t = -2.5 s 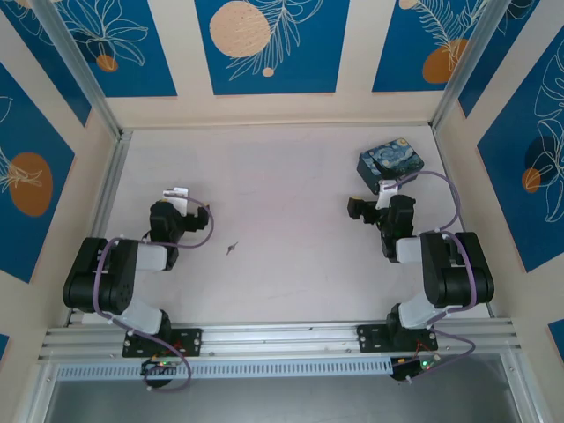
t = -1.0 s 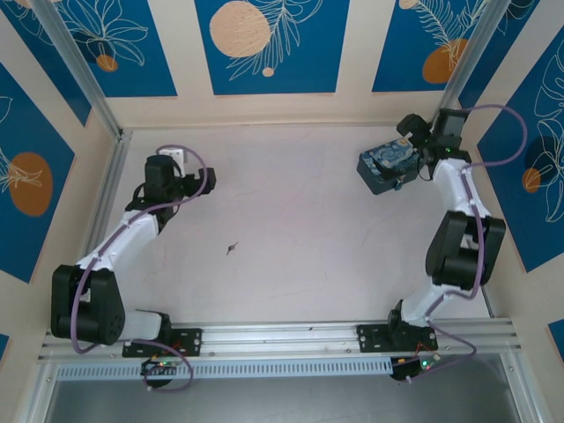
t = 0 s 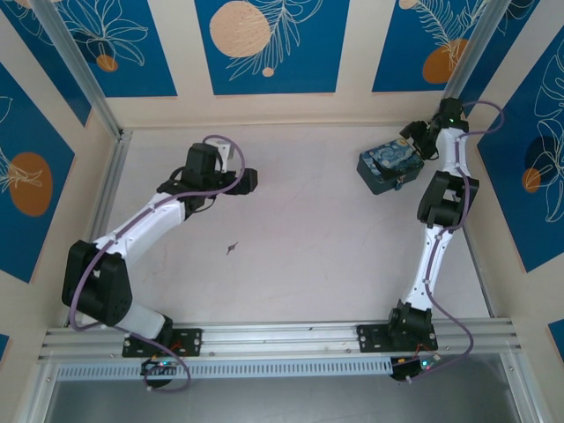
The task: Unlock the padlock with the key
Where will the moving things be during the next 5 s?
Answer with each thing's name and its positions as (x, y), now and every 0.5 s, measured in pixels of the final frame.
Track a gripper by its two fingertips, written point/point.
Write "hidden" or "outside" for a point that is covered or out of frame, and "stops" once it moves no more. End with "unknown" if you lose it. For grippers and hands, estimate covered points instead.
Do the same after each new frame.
Starry Night tin box: (390, 166) (356, 182) (319, 198) (294, 210) (294, 210) (294, 210) (292, 207) stops
small blue padlock: (398, 184) (366, 200) (331, 216) (308, 227) (307, 228) (301, 230) (295, 228) (290, 226) stops
robot's left gripper: (225, 175)/(254, 177) (224, 177)/(253, 178) (223, 185)/(252, 182) (235, 205)/(260, 194) (250, 218)/(273, 205) (264, 201)/(287, 189) (263, 191)/(285, 178) (241, 179)/(265, 167) (212, 219)/(242, 216) (220, 242)/(239, 246) (224, 244)/(237, 247)
robot's right gripper: (403, 136)/(415, 150) (363, 151)/(374, 162) (313, 168)/(330, 181) (317, 171)/(333, 184) (307, 183)/(324, 195) (307, 192)/(323, 205) (300, 192)/(319, 206) (315, 177)/(336, 195) (298, 203)/(316, 216) (294, 207)/(311, 220) (294, 207)/(311, 220)

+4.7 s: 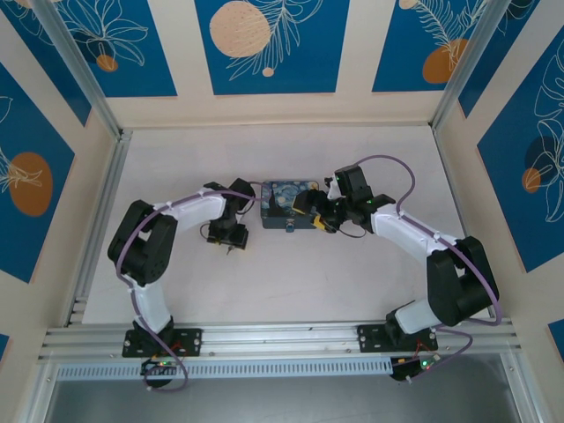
robot's left gripper: (221, 243)/(238, 247) (226, 245)/(238, 248) (231, 247)/(238, 248) (236, 247)/(236, 247) (246, 220)/(249, 220) (224, 247)/(235, 249) (226, 247)/(238, 250) (227, 247)/(239, 250) (232, 252)/(244, 254) (228, 252)/(241, 255) (234, 254)/(242, 257)

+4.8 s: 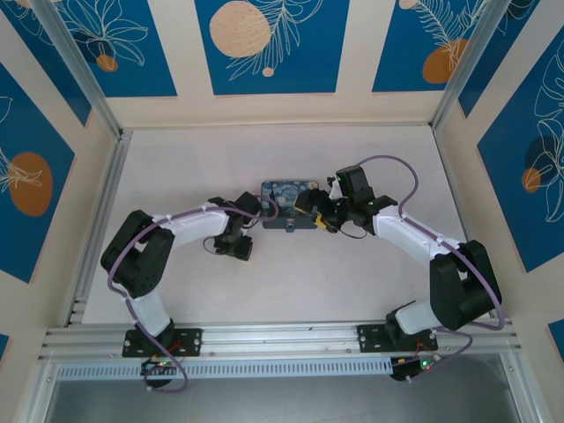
small metal keys: hidden (236, 260) (236, 260) (236, 259) (236, 259) (237, 260) (239, 260) (251, 256) (271, 257) (290, 265) (293, 266)
robot's left gripper: (230, 254)/(242, 257) (238, 256)/(242, 257) (241, 255)/(241, 255) (245, 238)/(250, 240) (232, 253)/(243, 257) (233, 257)/(242, 260) (241, 257)/(241, 257) (253, 248)/(253, 248) (282, 252)/(282, 252) (276, 244)/(300, 252) (237, 224)/(269, 227)
robot's right gripper: (296, 206)/(313, 219) (296, 206)/(313, 219) (297, 206)/(313, 219) (297, 209)/(314, 222) (297, 207)/(314, 221) (298, 207)/(314, 220) (298, 207)/(315, 220) (299, 206)/(316, 220) (309, 207)/(326, 221) (318, 223)/(336, 236) (295, 255)/(315, 265)

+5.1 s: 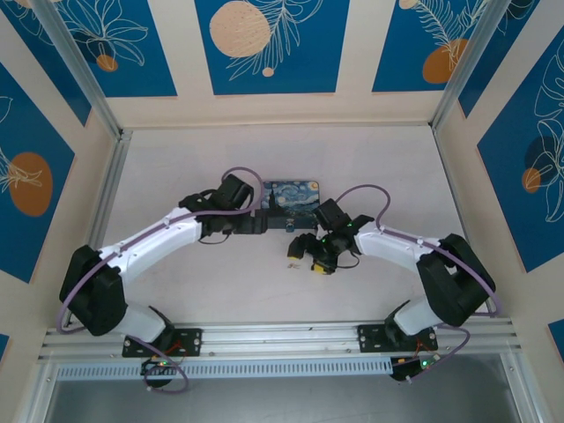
robot's left gripper: (228, 222)/(260, 223) (213, 219)/(244, 214) stops
robot's right gripper: (292, 257)/(312, 267) (278, 253)/(299, 262) (282, 258)/(303, 268) (278, 251)/(299, 261) (273, 244)/(294, 253) (280, 256)/(305, 268) (278, 254)/(302, 266) (265, 241)/(289, 252) (279, 247)/(301, 258) (284, 257)/(301, 265) (281, 258)/(298, 264)

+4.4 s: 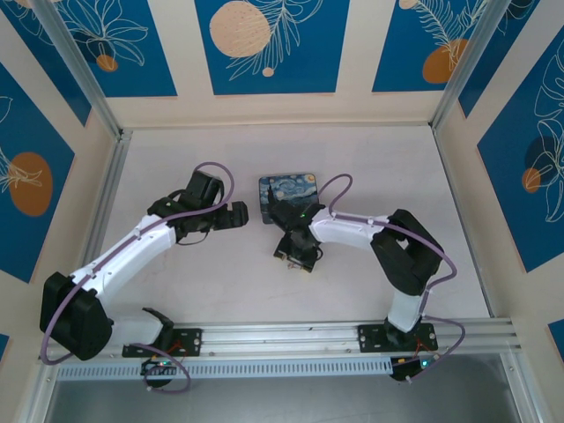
small metal keys: (293, 266) (293, 266) (293, 266) (293, 266) (287, 264) stops
robot's right gripper: (284, 258)/(302, 266) (281, 258)/(298, 264) (283, 261)/(299, 265) (290, 264)/(298, 265) (291, 264)/(294, 264) (283, 257)/(283, 257) (291, 244)/(291, 244) (279, 253)/(297, 255) (274, 258)/(288, 260) (280, 261)/(287, 261) (283, 261)/(283, 261)

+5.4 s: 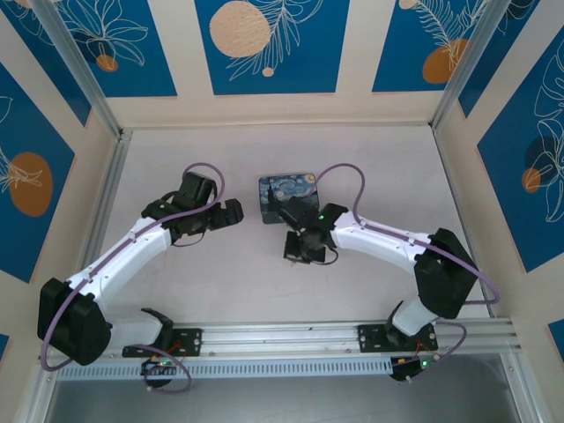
small metal keys: (294, 263) (332, 280) (336, 282) (334, 281) (332, 280) (331, 280) (331, 280) (334, 280) (337, 280) (331, 269) (312, 244)
robot's left gripper: (206, 222)/(236, 213) (207, 222)/(237, 213) (208, 223)/(237, 214) (209, 222)/(238, 213) (209, 222)/(239, 212) (209, 222)/(239, 213) (210, 222)/(240, 212) (211, 223)/(240, 213) (211, 223)/(240, 213) (223, 221)/(249, 209) (253, 216)/(268, 194)
robot's right gripper: (296, 257)/(297, 257) (318, 266)/(336, 272) (324, 271)/(340, 276) (326, 274)/(341, 279) (323, 273)/(337, 276) (305, 262)/(318, 264) (325, 273)/(336, 276) (327, 279)/(338, 282) (329, 280)/(330, 280) (328, 256)/(328, 257) (314, 219)/(314, 219)

